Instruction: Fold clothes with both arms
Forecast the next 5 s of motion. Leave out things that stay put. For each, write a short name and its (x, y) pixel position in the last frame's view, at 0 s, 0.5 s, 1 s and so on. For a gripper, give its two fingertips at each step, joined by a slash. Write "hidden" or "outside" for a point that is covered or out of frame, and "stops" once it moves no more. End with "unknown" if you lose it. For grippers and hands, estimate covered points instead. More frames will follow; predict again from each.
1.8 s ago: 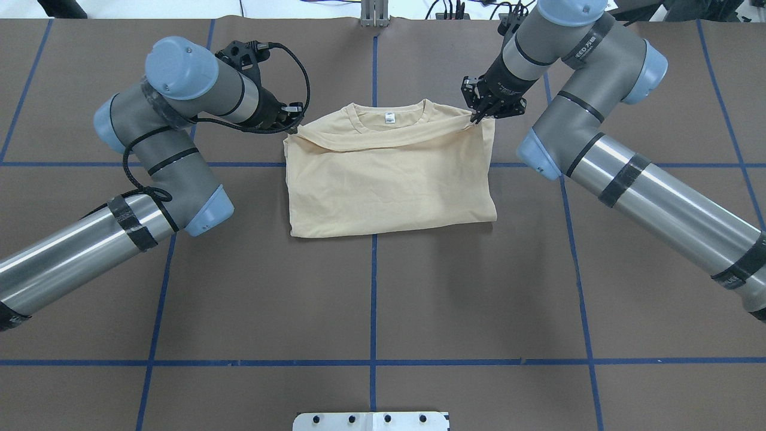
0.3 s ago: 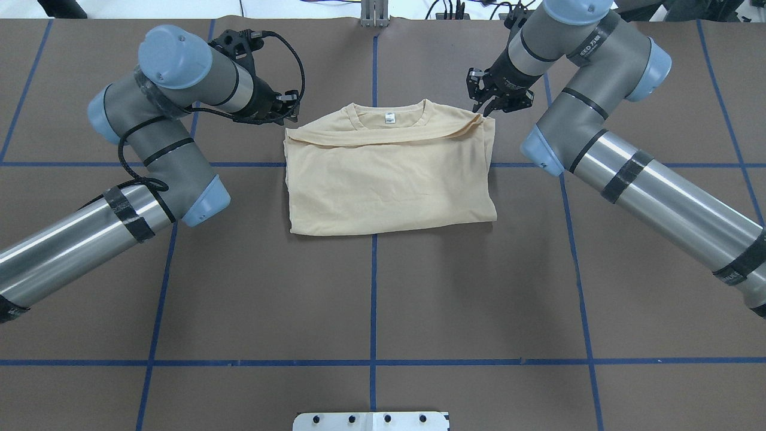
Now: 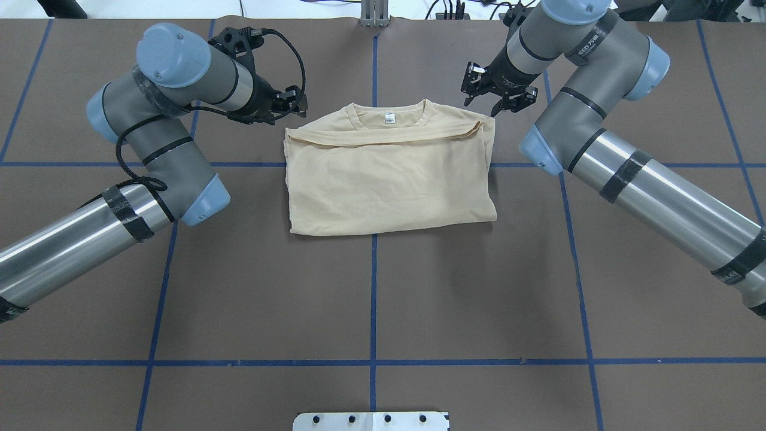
cream T-shirt: (390, 170) (390, 170) (390, 170) (390, 170) (390, 170) (390, 170) (390, 170) (399, 178) (414, 189) (444, 222) (460, 253)
robot's left gripper: (271, 118)/(305, 110) (259, 110)/(299, 100) (257, 107)/(299, 97) (256, 108)/(298, 97) (252, 110)/(294, 100) (251, 111)/(294, 100) (251, 110)/(294, 100) (251, 110)/(293, 100) (248, 112)/(290, 102) stops
robot's right gripper: (464, 103)/(493, 114) (457, 139)/(495, 153) (460, 176)/(498, 192) (464, 193)/(502, 208) (463, 201)/(499, 214) (466, 207)/(489, 216) (478, 216)/(478, 216) (494, 227)/(495, 227) (515, 251)/(516, 251) (537, 289)/(538, 290) (540, 342)/(541, 342)

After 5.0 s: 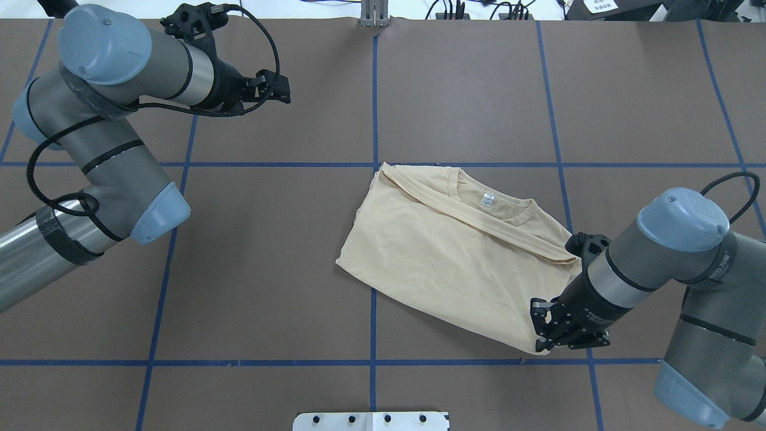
cream T-shirt: (461, 255) (466, 275) (472, 299) (476, 304) stops
robot's left gripper: (245, 109)/(287, 98) (242, 110)/(285, 100) (243, 110)/(285, 100) (244, 111)/(287, 100) (274, 162)/(317, 150) (324, 259)/(367, 245) (332, 291)/(374, 280) (329, 295)/(369, 284) (333, 292)/(367, 283) (338, 285)/(368, 278) (341, 280)/(371, 274)
robot's right gripper: (539, 345)/(540, 346) (535, 379)/(536, 379) (527, 422)/(529, 423) (516, 397)/(541, 411) (511, 285)/(556, 314) (527, 209)/(570, 235) (546, 189)/(589, 208) (552, 188)/(596, 203) stops

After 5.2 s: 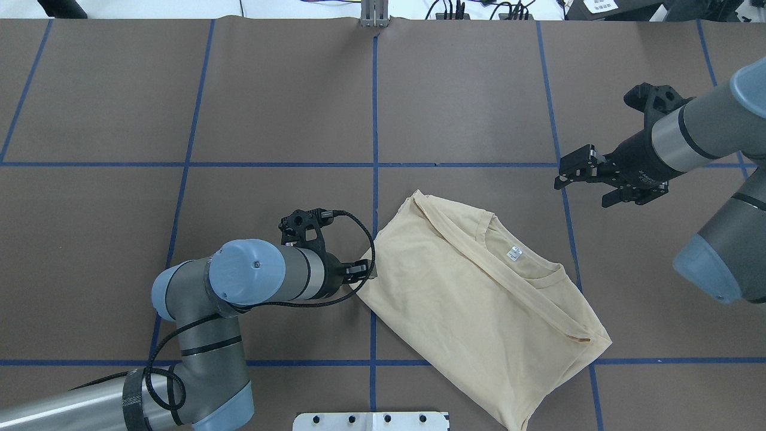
cream T-shirt: (476, 304) (476, 304) (476, 304) (476, 304) (476, 304) (467, 298) (456, 290) (433, 264) (415, 242) (397, 220) (394, 214)
robot's left gripper: (342, 279)/(372, 273) (344, 279)/(371, 273) (349, 278)/(371, 274) (355, 277)/(367, 274) (363, 273)/(365, 273) (353, 249)/(355, 248) (347, 212)/(349, 211) (339, 176)/(340, 175) (338, 144)/(339, 143) (337, 118)/(338, 117) (331, 108)/(334, 107)

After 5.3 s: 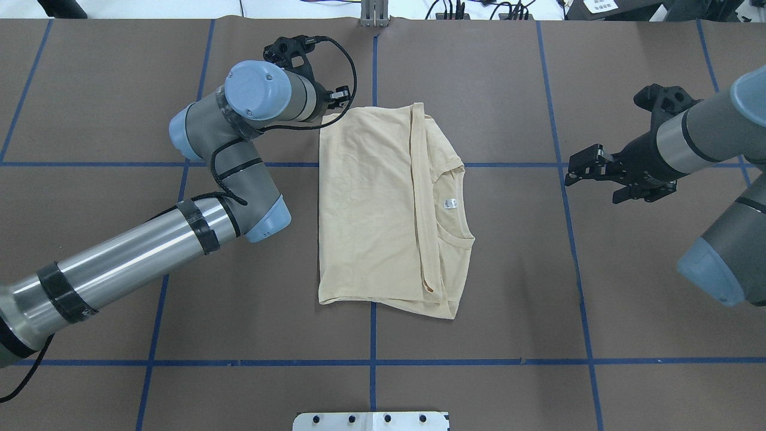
robot's left gripper: (318, 105)/(343, 98) (281, 104)/(320, 93) (222, 127)/(265, 120) (186, 150)/(229, 146) (179, 153)/(223, 150) (181, 154)/(224, 151) (184, 154)/(227, 151) (185, 154)/(229, 151) (186, 154)/(230, 151) (192, 156)/(235, 153) (205, 163)/(248, 159)
robot's right gripper: (564, 181)/(607, 197) (529, 192)/(573, 203) (468, 219)/(515, 218) (434, 246)/(480, 235) (416, 262)/(459, 244) (412, 277)/(454, 258) (417, 283)/(458, 264) (420, 287)/(461, 269) (424, 290)/(465, 271) (429, 288)/(471, 270) (442, 282)/(484, 265)

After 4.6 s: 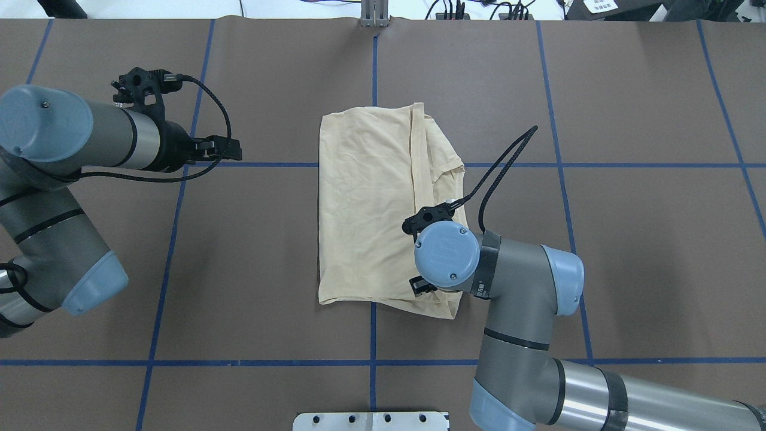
robot's left gripper: (195, 158)/(238, 154) (207, 164)/(250, 161) (210, 167)/(253, 164) (210, 168)/(252, 165) (209, 169)/(251, 166) (210, 169)/(252, 166) (212, 168)/(255, 165) (216, 167)/(258, 163) stops
robot's right gripper: (432, 286)/(473, 269) (446, 281)/(488, 264) (460, 282)/(503, 265) (446, 266)/(489, 249) (419, 247)/(460, 231) (417, 241)/(457, 224) (422, 239)/(462, 223) (432, 236)/(472, 220) (451, 229)/(492, 214) (457, 229)/(500, 213) (431, 208)/(473, 191)

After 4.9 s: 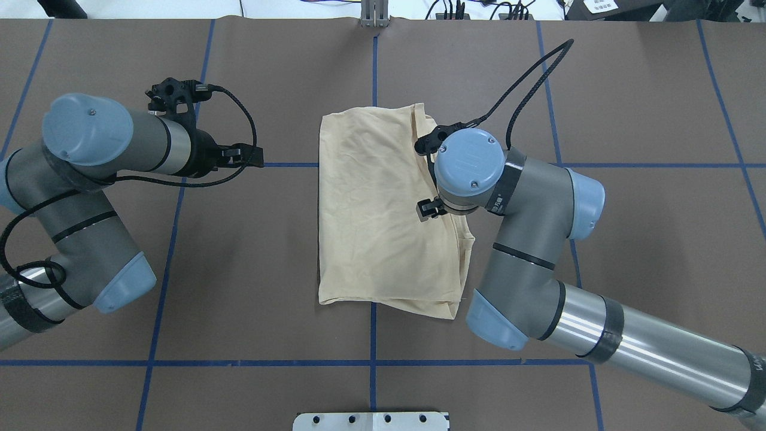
robot's left gripper: (219, 165)/(261, 162) (220, 165)/(262, 162) (219, 165)/(261, 162) (222, 165)/(263, 162) (224, 164)/(264, 161) (233, 172)/(274, 165) (284, 234)/(322, 216) (314, 292)/(349, 269) (318, 299)/(351, 279) stops
robot's right gripper: (437, 214)/(480, 197) (417, 181)/(457, 165) (428, 171)/(466, 155) (441, 165)/(479, 149) (455, 149)/(493, 132) (458, 154)/(498, 139) (459, 173)/(502, 166) (450, 173)/(496, 173) stops

